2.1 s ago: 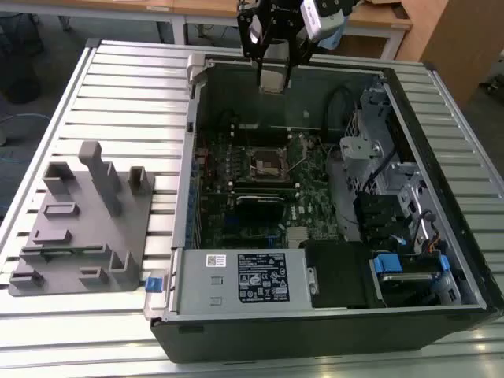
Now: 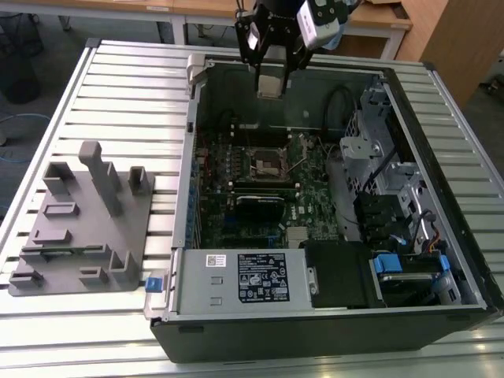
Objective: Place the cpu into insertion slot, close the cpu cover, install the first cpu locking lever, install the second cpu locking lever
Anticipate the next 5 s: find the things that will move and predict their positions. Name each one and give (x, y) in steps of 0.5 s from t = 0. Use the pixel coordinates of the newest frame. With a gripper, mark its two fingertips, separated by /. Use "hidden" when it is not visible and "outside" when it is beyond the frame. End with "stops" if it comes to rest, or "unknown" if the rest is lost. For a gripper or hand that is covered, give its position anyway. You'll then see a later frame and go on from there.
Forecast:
silver square CPU: (269, 87) (269, 90) (269, 92) (269, 94) (269, 96) (269, 99) (269, 101) (268, 104) stops
black two-finger gripper: (257, 89)/(282, 91) (257, 91)/(282, 94) (256, 93)/(282, 96) (256, 95)/(281, 98) (256, 98)/(281, 100) (256, 101)/(281, 103) (256, 102)/(281, 105) (256, 106)/(280, 108) stops

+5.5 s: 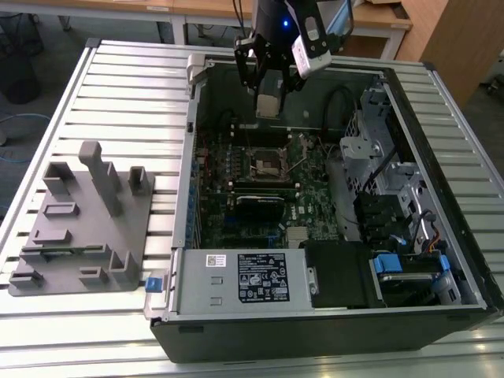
silver square CPU: (268, 106) (268, 109) (268, 112) (268, 115) (269, 117) (269, 119) (269, 120) (269, 122) (269, 123) (268, 125) (268, 128)
black two-finger gripper: (256, 108)/(280, 110) (256, 111)/(281, 113) (256, 113)/(281, 116) (257, 116)/(281, 119) (257, 119)/(281, 121) (257, 120)/(281, 123) (257, 122)/(281, 124) (257, 123)/(281, 126) (257, 125)/(280, 127) (257, 127)/(280, 129) (256, 130)/(280, 132)

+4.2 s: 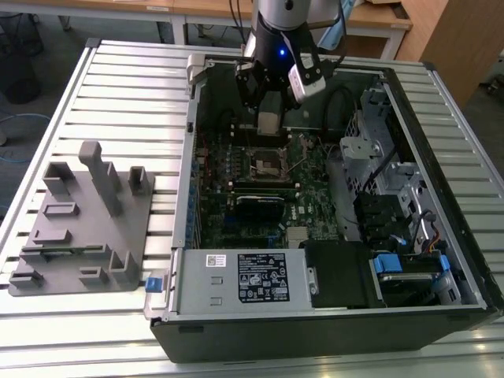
silver square CPU: (269, 124) (268, 127) (268, 129) (267, 132) (267, 135) (267, 135) (267, 136) (267, 137) stops
black two-finger gripper: (257, 125)/(280, 128) (257, 128)/(280, 130) (256, 131)/(280, 133) (256, 133)/(279, 136) (256, 136)/(279, 138) (256, 136)/(279, 138) (256, 136)/(279, 139) (256, 138)/(279, 140) stops

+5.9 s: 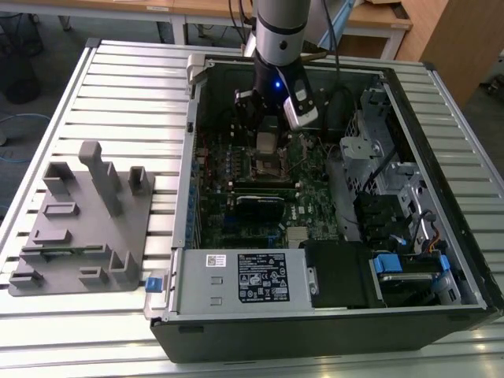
silver square CPU: (266, 143) (267, 144) (268, 145) (268, 146) (268, 146) (268, 147) (268, 147) (268, 149) (268, 151) stops
black two-finger gripper: (255, 143)/(277, 146) (256, 145)/(279, 147) (257, 146)/(280, 148) (257, 146)/(280, 149) (257, 147)/(279, 149) (257, 147)/(279, 150) (257, 148)/(279, 150) (257, 149)/(279, 152) (257, 150)/(279, 154) stops

